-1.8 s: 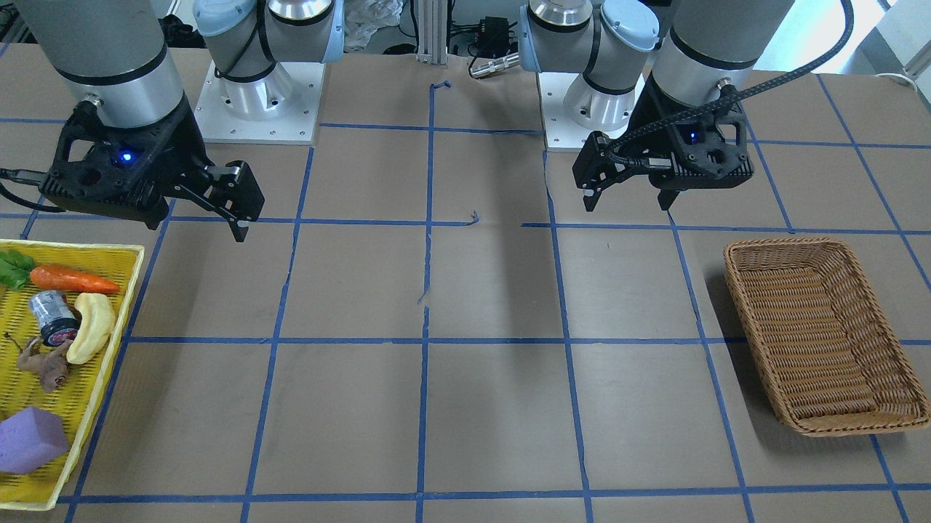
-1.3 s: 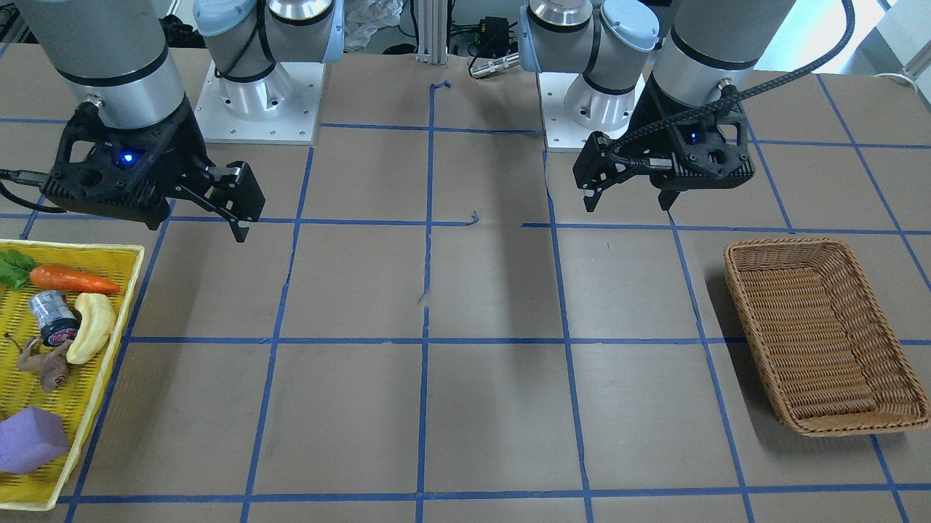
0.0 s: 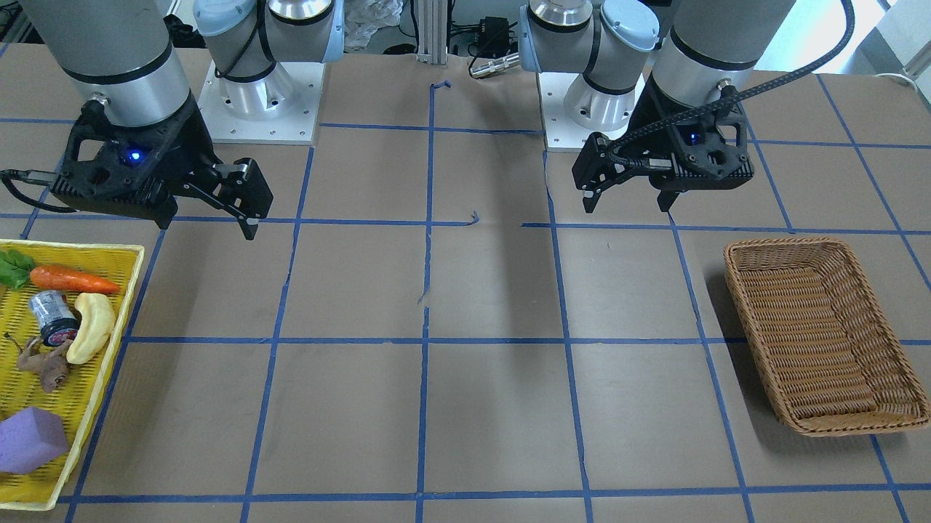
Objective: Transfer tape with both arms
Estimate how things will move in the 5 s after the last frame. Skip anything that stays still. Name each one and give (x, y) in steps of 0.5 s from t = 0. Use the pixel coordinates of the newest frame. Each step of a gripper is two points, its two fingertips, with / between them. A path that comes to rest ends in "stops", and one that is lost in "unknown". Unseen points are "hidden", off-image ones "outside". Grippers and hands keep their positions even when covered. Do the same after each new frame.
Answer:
robot's right gripper: (250, 234)/(171, 224) (249, 237)/(170, 227) (242, 242)/(162, 234) (95, 320)/(10, 334) outside outside outside outside outside outside (247, 450)/(230, 453)

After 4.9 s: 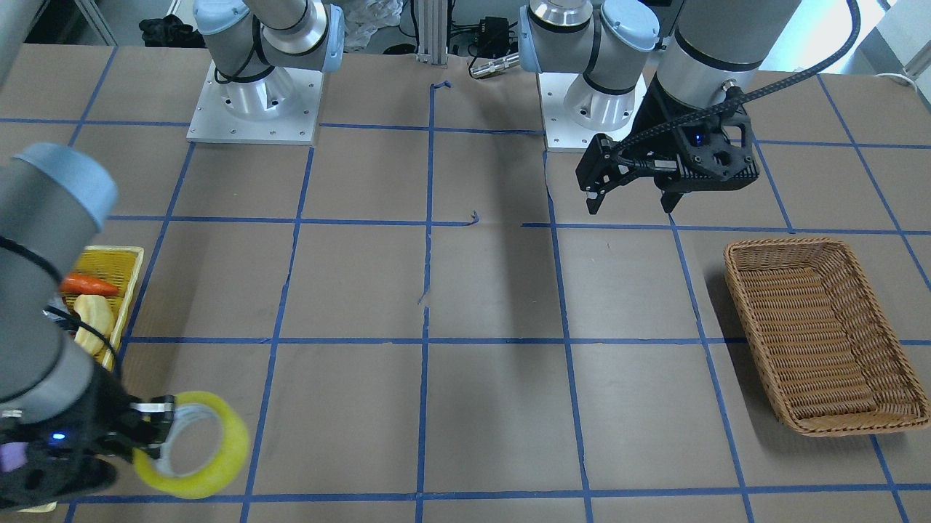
yellow tape roll: (192, 445) (283, 444) (374, 443) (420, 443) (418, 444) (416, 445) (416, 445) (415, 444) (411, 441) stops
robot's left gripper: (662, 210)/(594, 212) (664, 210)/(596, 212) (666, 211)/(598, 213) (666, 211)/(598, 213) (666, 223)/(598, 226) (623, 303)/(560, 303) (542, 404)/(483, 404) (493, 439)/(440, 438) (472, 447)/(421, 445) (445, 447)/(428, 446) (483, 442)/(469, 443)
robot's right gripper: (184, 453)/(166, 456) (358, 434)/(343, 436) (386, 437)/(373, 439) (403, 448)/(378, 450) (384, 399)/(316, 406) (286, 277)/(205, 283) (262, 208)/(183, 212) (269, 208)/(189, 214) stops

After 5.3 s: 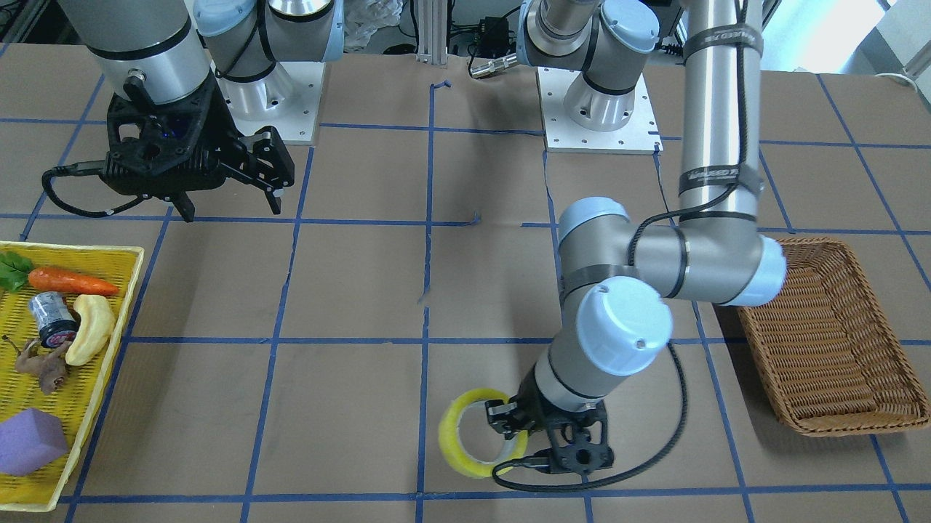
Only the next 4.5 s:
yellow tape roll: (482, 433) (660, 368) (830, 308) (853, 331) (842, 345) stops
robot's left gripper: (567, 419)/(554, 420) (735, 357)/(721, 357) (869, 318)/(856, 317) (890, 342)/(878, 340) (885, 349)/(872, 347) (914, 337)/(856, 330) (842, 258)/(777, 252) (711, 200)/(640, 196) (664, 191)/(593, 190) (663, 199)/(592, 198)

